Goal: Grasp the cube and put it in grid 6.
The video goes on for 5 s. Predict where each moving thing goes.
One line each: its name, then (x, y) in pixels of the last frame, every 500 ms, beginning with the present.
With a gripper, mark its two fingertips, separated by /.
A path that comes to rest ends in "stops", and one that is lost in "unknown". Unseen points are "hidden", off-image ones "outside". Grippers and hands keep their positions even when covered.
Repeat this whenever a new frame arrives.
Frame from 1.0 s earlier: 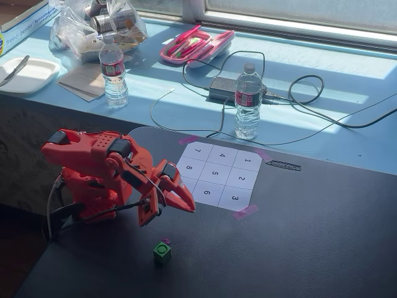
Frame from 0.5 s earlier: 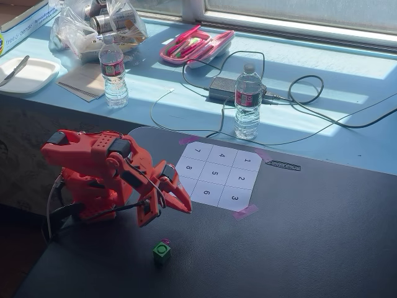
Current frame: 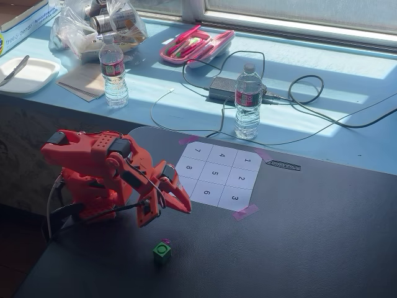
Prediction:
green cube: (162, 253) (162, 253) (162, 253) (162, 253) (162, 253) (162, 253) (162, 253) (162, 253) (160, 251) (167, 237) (189, 201)
gripper: (187, 215)/(187, 215) (186, 215)/(186, 215) (185, 216)/(185, 216) (172, 222)/(181, 222) (162, 230)/(177, 238) (154, 242)/(169, 255) (150, 247)/(164, 262) (148, 252)/(161, 267) (151, 255)/(156, 260) (159, 245)/(165, 250) (189, 205)/(197, 207)

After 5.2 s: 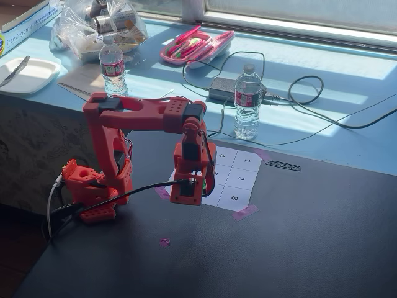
gripper: (197, 193)/(204, 195) (198, 183)/(206, 185) (200, 189)/(208, 190) (198, 190)/(216, 194) (206, 173)/(210, 173) (191, 207)/(191, 207) (183, 232)/(184, 232) (180, 227)/(180, 227) (178, 224)/(178, 224) (175, 217)/(175, 217) (172, 217)/(172, 217)

